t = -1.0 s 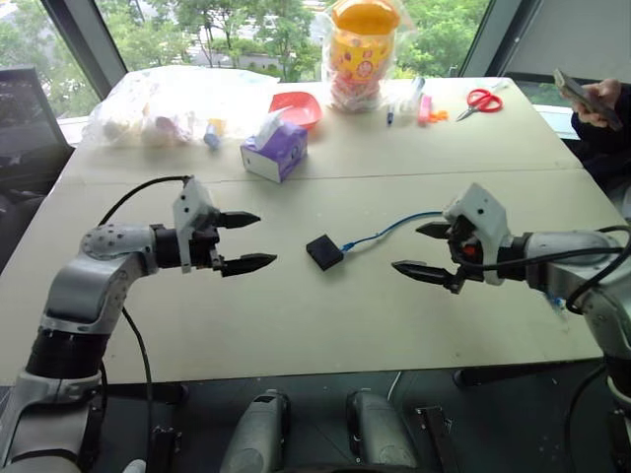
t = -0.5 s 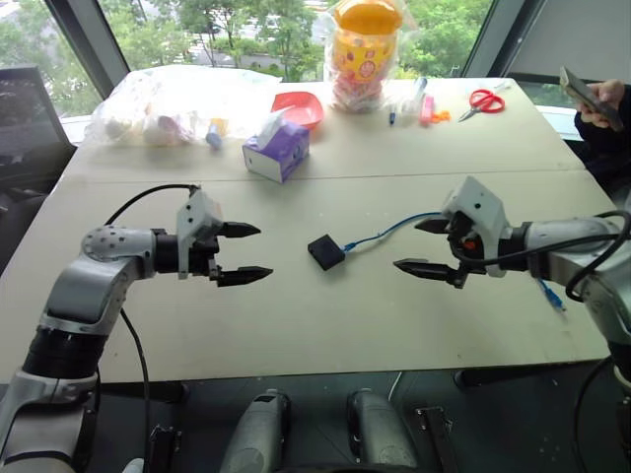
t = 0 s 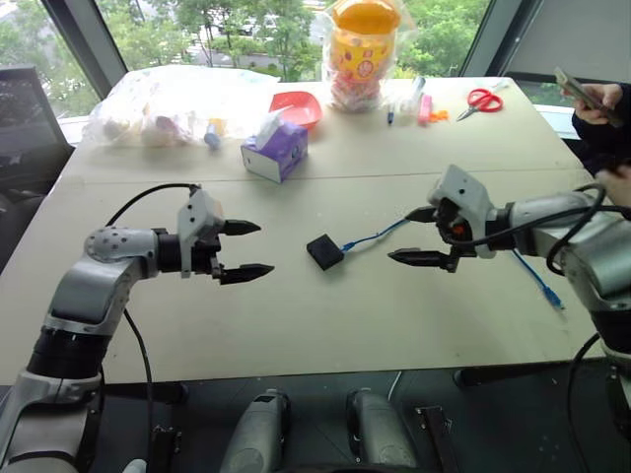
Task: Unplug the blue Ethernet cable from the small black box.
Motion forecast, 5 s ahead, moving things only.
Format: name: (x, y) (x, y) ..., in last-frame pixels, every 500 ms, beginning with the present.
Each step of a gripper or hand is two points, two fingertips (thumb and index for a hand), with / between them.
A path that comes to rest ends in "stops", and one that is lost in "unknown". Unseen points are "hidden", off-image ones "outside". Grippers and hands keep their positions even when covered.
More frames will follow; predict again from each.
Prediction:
small black box: (325, 252) (325, 252) (319, 248) (315, 226) (308, 198) (305, 195) (303, 192) (301, 197) (299, 207) (299, 211) (300, 218)
blue Ethernet cable: (461, 220) (461, 220) (457, 218) (457, 221) (450, 236) stops
smartphone: (589, 97) (589, 100) (577, 96) (578, 97) (577, 98) (576, 99) (576, 101) stops
left gripper: (261, 229)/(275, 267) (259, 227)/(275, 266) (253, 232)/(270, 270) (267, 214)/(286, 249) (299, 185)/(315, 211) (303, 186)/(313, 205) (306, 186)/(311, 199) (308, 193)/(310, 203) (306, 202)/(308, 212) (306, 205)/(307, 216) (307, 211)/(307, 223)
right gripper: (404, 218)/(387, 254) (367, 235)/(357, 269) (348, 233)/(347, 264) (333, 227)/(333, 234) (329, 201)/(329, 211) (334, 200)/(328, 218) (338, 199)/(327, 225) (330, 203)/(318, 223) (322, 210)/(317, 220) (326, 215)/(317, 230) (325, 223)/(319, 235)
human hand: (584, 87)/(564, 92) (585, 89)/(565, 95) (573, 86)/(553, 91) (572, 84)/(550, 91) (577, 79)/(550, 92) (574, 82)/(551, 95) (571, 86)/(552, 98) stops

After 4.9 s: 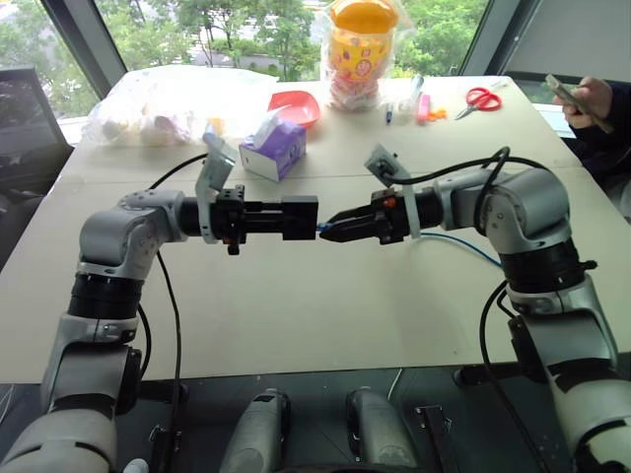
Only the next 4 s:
small black box: (300, 218) (300, 219) (298, 223) (301, 228) (301, 229) (299, 229) (298, 228) (288, 229) (310, 225)
blue Ethernet cable: (449, 237) (448, 239) (446, 243) (447, 240) (446, 241) (445, 243) (445, 245) (463, 236) (505, 225)
left gripper: (307, 211)/(307, 223) (307, 213)/(307, 225) (305, 216)/(305, 229) (308, 221)/(307, 234) (308, 222)/(307, 235) (306, 222)/(305, 235) (305, 221)/(304, 234) (295, 222)/(294, 235) (315, 218)/(317, 232)
right gripper: (325, 223)/(319, 235) (324, 225)/(317, 238) (324, 230)/(317, 241) (321, 225)/(314, 249) (320, 232)/(315, 244) (319, 235)/(315, 243) (319, 235)/(315, 243) (346, 234)/(342, 241) (378, 200)/(379, 207)
human hand: (578, 85)/(556, 100) (577, 86)/(555, 102) (575, 94)/(559, 111) (573, 92)/(561, 113) (574, 93)/(563, 113) (575, 93)/(563, 113) stops

